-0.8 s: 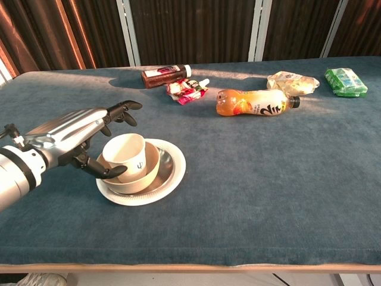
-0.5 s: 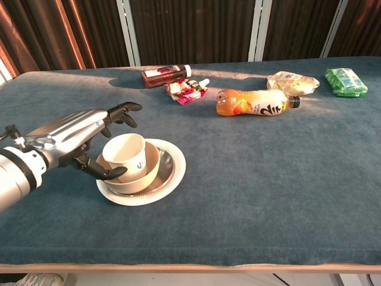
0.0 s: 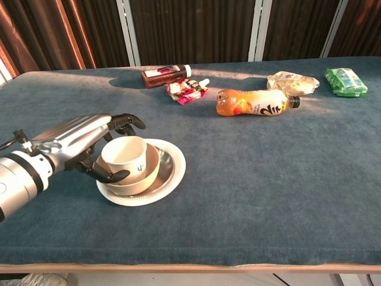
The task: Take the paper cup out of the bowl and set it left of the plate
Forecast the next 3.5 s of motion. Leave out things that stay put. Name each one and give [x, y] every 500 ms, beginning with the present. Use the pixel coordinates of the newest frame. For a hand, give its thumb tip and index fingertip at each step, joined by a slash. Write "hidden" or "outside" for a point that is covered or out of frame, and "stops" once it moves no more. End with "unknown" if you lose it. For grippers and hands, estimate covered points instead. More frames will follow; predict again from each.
white paper cup: [126, 161] [124, 153] [67, 133] [32, 156] [29, 170] [30, 174] stops
robot hand: [129, 172]/[145, 127] [130, 155]/[136, 128] [72, 131]/[77, 106] [37, 154]/[45, 131] [30, 176]/[42, 142] [20, 188]/[36, 137] [7, 190]/[26, 125] outside

